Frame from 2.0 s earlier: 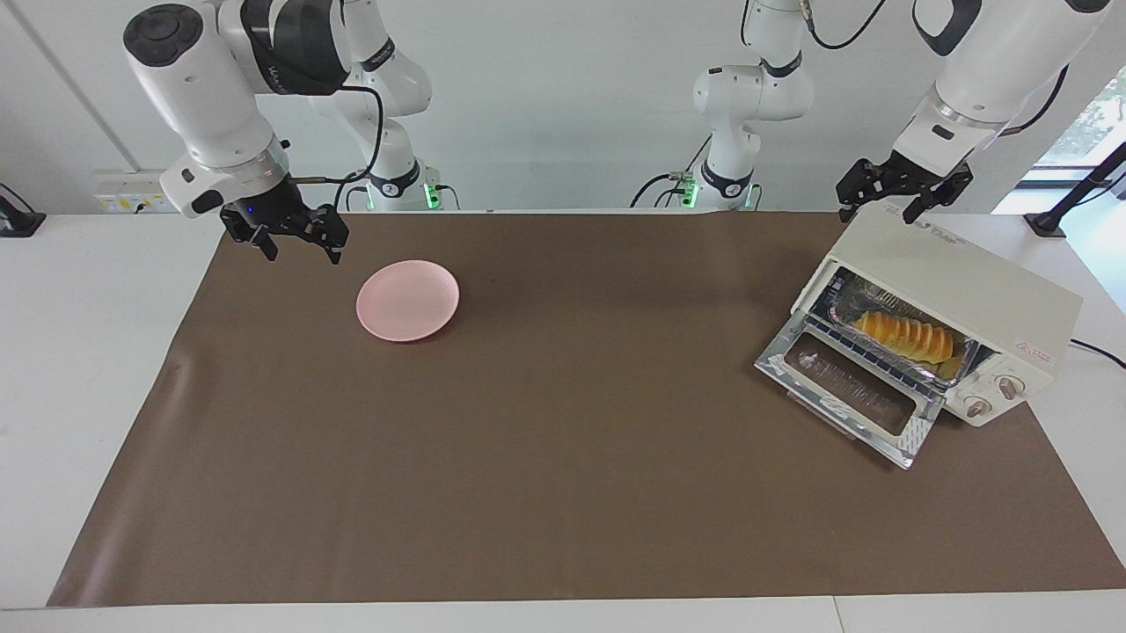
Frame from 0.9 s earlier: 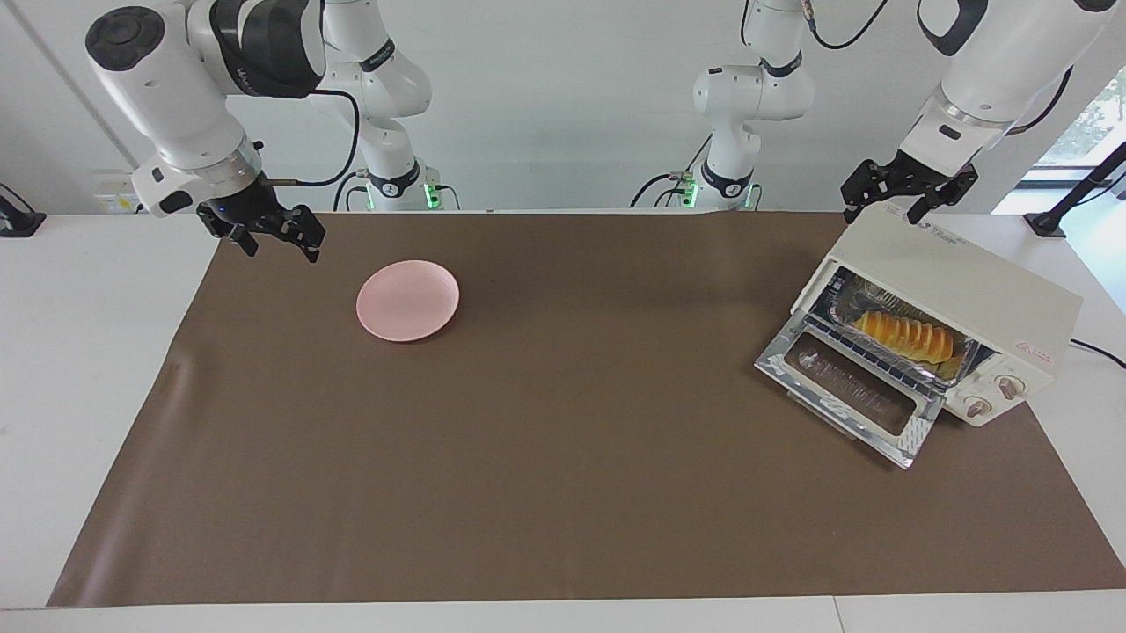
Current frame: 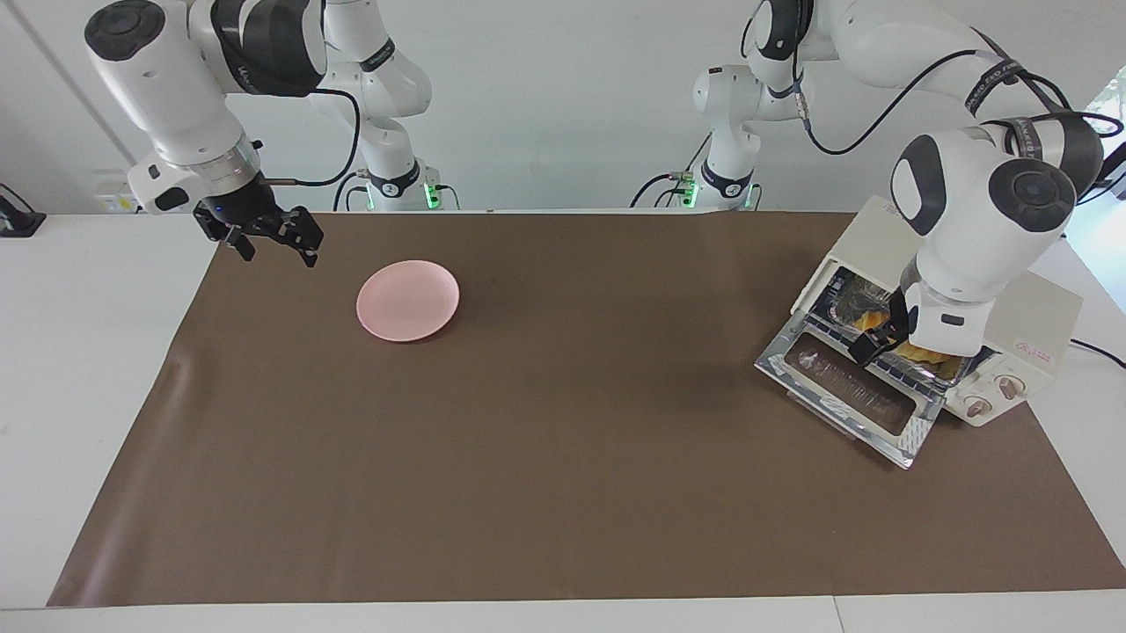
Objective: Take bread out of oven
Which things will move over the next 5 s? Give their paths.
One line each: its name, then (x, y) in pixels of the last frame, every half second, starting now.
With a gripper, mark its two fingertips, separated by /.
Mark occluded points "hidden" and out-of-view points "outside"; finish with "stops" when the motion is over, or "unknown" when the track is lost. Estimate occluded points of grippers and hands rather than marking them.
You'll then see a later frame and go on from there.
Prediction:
ridged golden bread: (904, 334) (904, 334) (904, 334) (904, 334) (904, 335) (904, 348) (885, 381) (737, 386) (613, 370) (575, 364) (577, 364)
foil tray: (899, 331) (899, 331) (899, 331) (899, 331) (899, 332) (900, 344) (879, 369) (737, 371) (618, 355) (579, 350) (580, 352)
robot's left gripper: (863, 360)/(911, 334) (858, 384)/(896, 350) (862, 375)/(897, 340) (856, 380)/(889, 346) (854, 378)/(880, 352) (875, 367)/(875, 366) (827, 397)/(828, 397) (647, 382)/(648, 382) (567, 356)/(567, 355) (540, 350)/(541, 350) (545, 351)/(546, 351)

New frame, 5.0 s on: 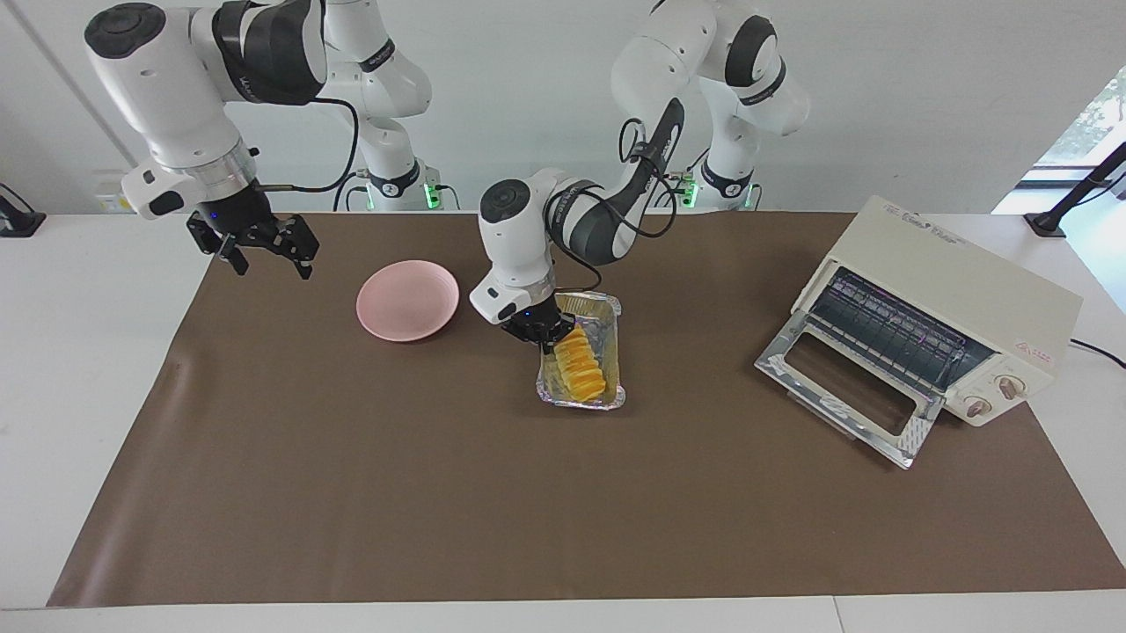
ridged golden bread: (577, 364) (580, 364) (579, 364) (579, 364) (579, 364) (579, 364) (579, 364) (579, 364) (579, 364) (572, 367) (506, 384)
foil tray: (581, 352) (582, 353) (579, 353) (579, 353) (579, 353) (579, 353) (579, 353) (579, 353) (579, 353) (572, 355) (506, 372)
robot's left gripper: (545, 351)/(546, 351) (545, 351)/(548, 351) (524, 345)/(568, 344) (633, 317)/(688, 306) (797, 274)/(850, 266) (831, 225)/(882, 220) (834, 233)/(888, 230) (830, 234)/(884, 231) (838, 226)/(893, 224) stops
robot's right gripper: (249, 270)/(308, 274) (249, 270)/(308, 274) (250, 270)/(309, 274) (342, 269)/(401, 271) (432, 299)/(486, 299) (476, 308)/(527, 310) (503, 328)/(551, 329) (515, 332)/(561, 333) (526, 343)/(550, 344) (536, 345)/(537, 345) (445, 363)/(446, 363)

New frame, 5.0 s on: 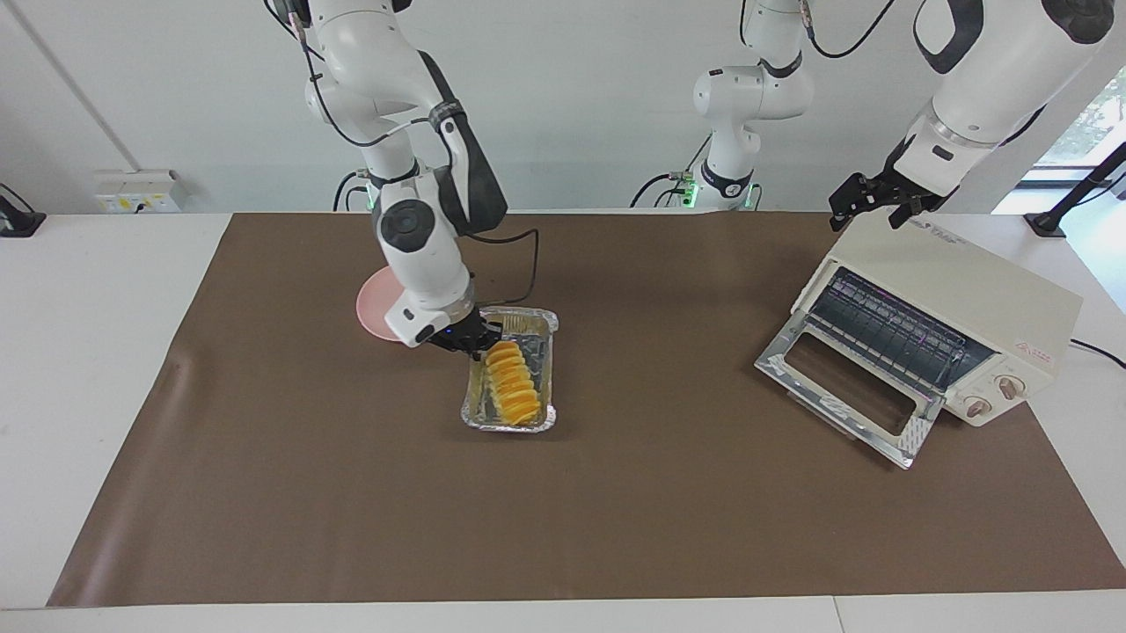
ridged golden bread: (510, 383) (420, 404) (393, 413) (385, 418) (385, 418) (385, 418) (385, 418) (386, 420) (387, 423) (377, 414) (425, 381)
foil tray: (510, 371) (415, 391) (389, 401) (381, 406) stops
robot's right gripper: (449, 362)/(450, 362) (372, 379)/(373, 379) (356, 387)/(357, 387) (351, 393)/(352, 392) (326, 392)/(364, 387) (354, 393)/(406, 382) (354, 406)/(404, 393) (361, 409)/(404, 398) (379, 408)/(385, 406) (370, 392)/(375, 391) (414, 360)/(419, 359)

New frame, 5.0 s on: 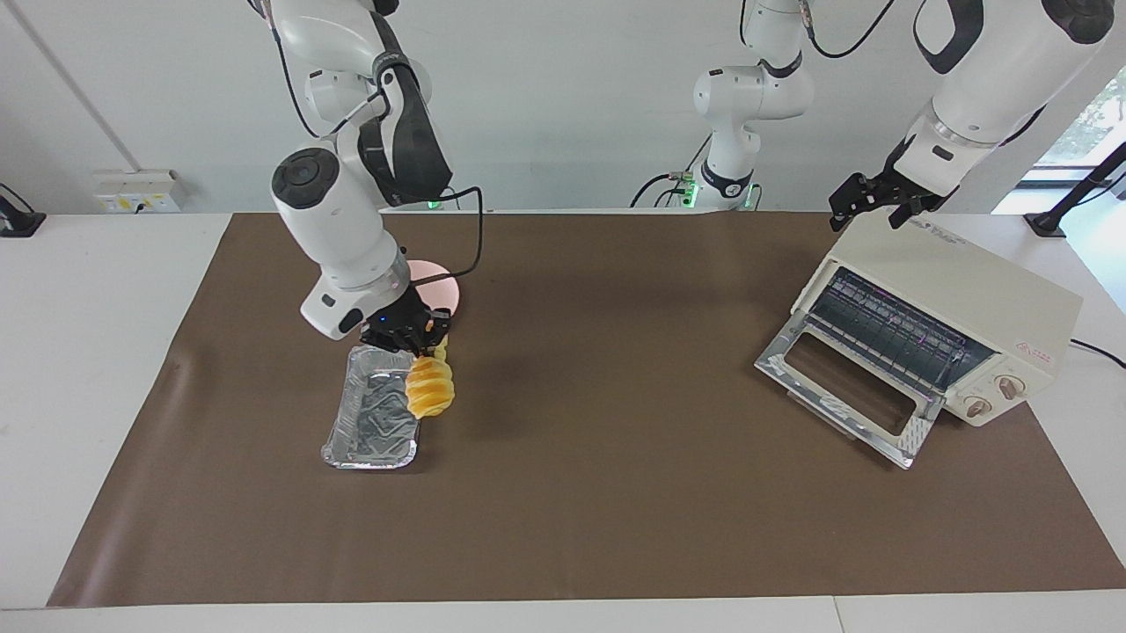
ridged golden bread: (429, 378) (419, 349) (404, 313) (406, 295) (407, 291) stops
robot's right gripper: (421, 358)/(426, 357) (410, 333)/(415, 332) (403, 285)/(407, 285) (406, 269)/(410, 269) (406, 274)/(410, 274) (399, 277)/(416, 276) (374, 272)/(419, 269) (347, 289)/(396, 285) (335, 326)/(387, 322) (296, 315)/(354, 313) (265, 257)/(328, 256)

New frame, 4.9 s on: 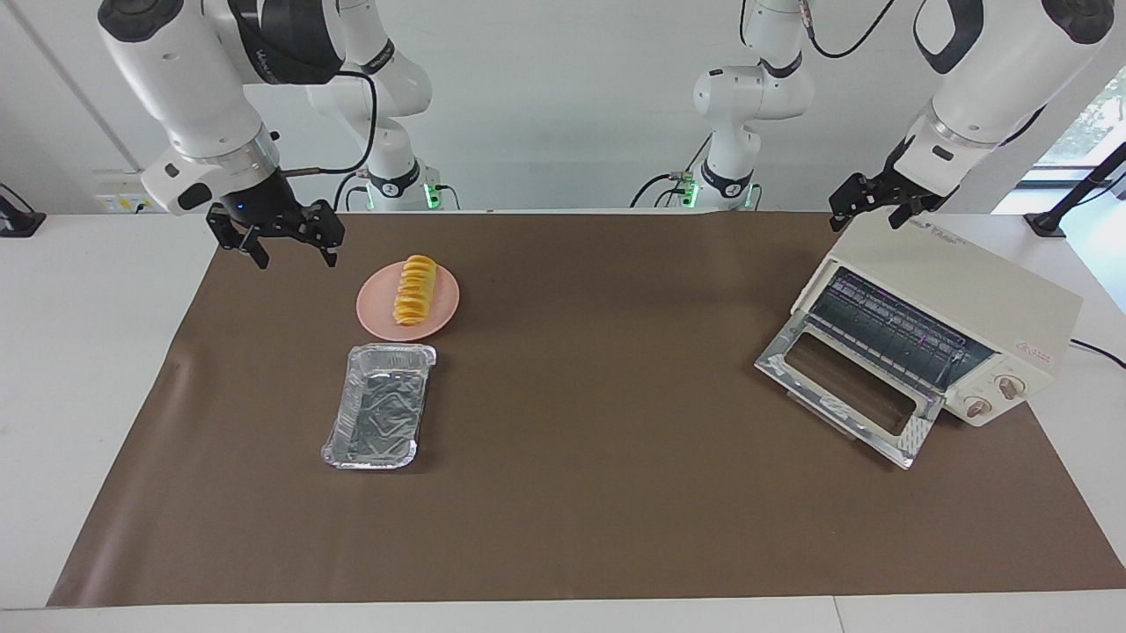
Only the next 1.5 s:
robot's right gripper: (270, 264)/(333, 262) (251, 256)/(314, 257) stops

